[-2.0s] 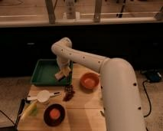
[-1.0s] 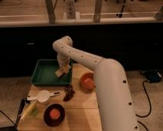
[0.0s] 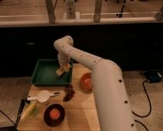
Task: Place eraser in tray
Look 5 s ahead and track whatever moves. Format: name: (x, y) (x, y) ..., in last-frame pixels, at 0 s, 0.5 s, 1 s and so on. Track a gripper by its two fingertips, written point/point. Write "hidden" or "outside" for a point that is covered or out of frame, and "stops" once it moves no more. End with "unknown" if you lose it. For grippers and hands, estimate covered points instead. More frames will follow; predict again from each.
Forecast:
robot's right gripper: (63, 71)/(61, 69) (64, 72)/(60, 68) (65, 72)/(59, 67) (68, 73)/(58, 65) (67, 73)/(59, 66) (69, 73)/(60, 66) stops

